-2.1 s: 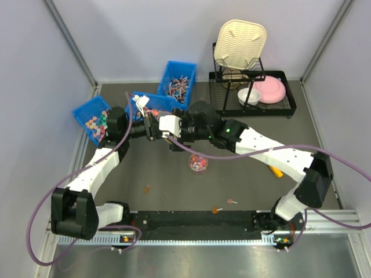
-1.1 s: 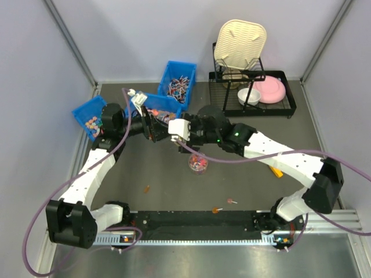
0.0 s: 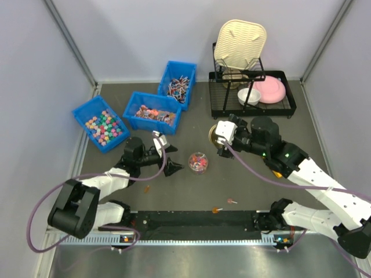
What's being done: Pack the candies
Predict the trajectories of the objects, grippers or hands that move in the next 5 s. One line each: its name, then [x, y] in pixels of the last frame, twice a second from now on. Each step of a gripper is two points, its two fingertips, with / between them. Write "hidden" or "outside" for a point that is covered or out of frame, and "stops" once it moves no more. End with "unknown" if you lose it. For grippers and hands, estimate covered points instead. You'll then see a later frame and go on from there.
clear jar of candies: [198, 164] [198, 164] [202, 165] [206, 166] stops
gold jar lid: [217, 136] [218, 138] hidden hidden hidden [227, 160] [223, 161] [220, 159] [222, 158] [222, 160] [219, 163]
robot's left gripper: [178, 150]/[185, 166] [187, 165]/[190, 182] [200, 158]/[203, 176] [208, 159]/[210, 177] stops
robot's right gripper: [217, 145]/[224, 124] [218, 147]/[225, 126] [215, 151]/[221, 131] [219, 155]/[225, 139] [227, 155]/[233, 138] [228, 167]/[231, 150] [222, 169]/[225, 152] [218, 166]/[220, 149] [224, 165]/[228, 148] [224, 167]/[227, 151] [219, 173]/[221, 157]

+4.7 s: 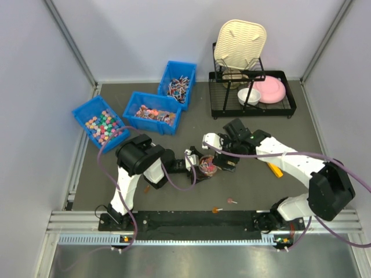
gold jar lid: [222, 160] [217, 165] [217, 165] [211, 163] [207, 163] stops
robot's right gripper: [223, 168]/[226, 151] [219, 175]/[220, 158] [219, 173]/[221, 156] [210, 168]/[212, 152] [206, 170]/[208, 154] [203, 170]/[206, 154] [204, 167]/[208, 150] [204, 169]/[207, 152] [208, 161]/[213, 147] [207, 161]/[211, 152] [207, 160]/[209, 154]

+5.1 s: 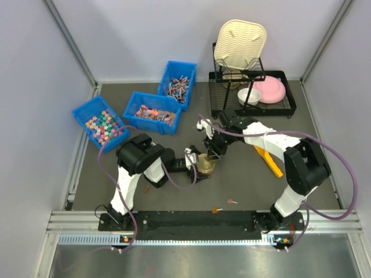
robot's left gripper: [208, 158]/[210, 176] [208, 158]/[210, 176] [208, 158]/[210, 176] [208, 158]/[210, 176] [208, 159]/[210, 176] [208, 158]/[210, 176] [205, 158]/[208, 175] [200, 158]/[204, 176] stops
robot's right gripper: [207, 160]/[209, 155] [206, 158]/[207, 155] [207, 159]/[208, 154] [205, 155]/[208, 146] [203, 152]/[205, 144] [205, 157]/[207, 150] [204, 162]/[206, 154] [203, 162]/[205, 155] [203, 162]/[205, 155] [204, 162]/[207, 152] [198, 157]/[202, 146]

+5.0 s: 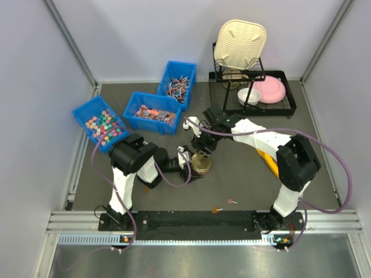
robot's right gripper: [198, 158]/[202, 147] [197, 163]/[200, 152] [199, 164]/[202, 154] [201, 160]/[204, 153] [206, 159]/[207, 156] [211, 166]/[212, 164] [200, 150]/[202, 143] [197, 157]/[198, 152] [198, 154]/[198, 152] [206, 157]/[206, 156] [202, 157]/[204, 148]

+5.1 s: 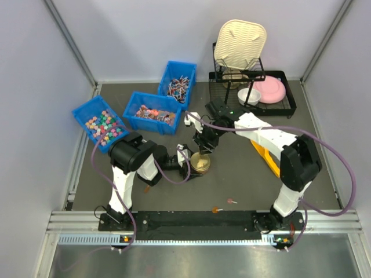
robot's right gripper: [200, 154]/[202, 145] [194, 159]/[196, 151] [196, 160]/[197, 153] [198, 154]/[198, 152] [205, 156]/[205, 154] [207, 158]/[207, 157] [215, 181]/[215, 180] [210, 166]/[210, 161] [195, 157]/[197, 150] [197, 154]/[198, 151] [199, 152]/[199, 152]

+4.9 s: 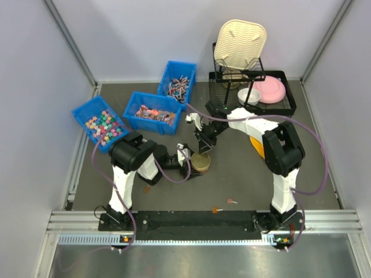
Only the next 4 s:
robot's left gripper: [200, 157]/[203, 173] [200, 157]/[203, 173] [200, 157]/[203, 173] [201, 157]/[203, 172] [198, 156]/[201, 173] [187, 140]/[190, 158] [162, 109]/[175, 126] [136, 97]/[157, 110] [100, 92]/[128, 98]
robot's right gripper: [199, 154]/[199, 152] [202, 152]/[202, 152] [209, 156]/[209, 156] [218, 159]/[221, 142] [221, 156]/[227, 136] [222, 152]/[228, 131] [223, 139]/[236, 120] [232, 116]/[253, 103] [247, 104]/[273, 97]

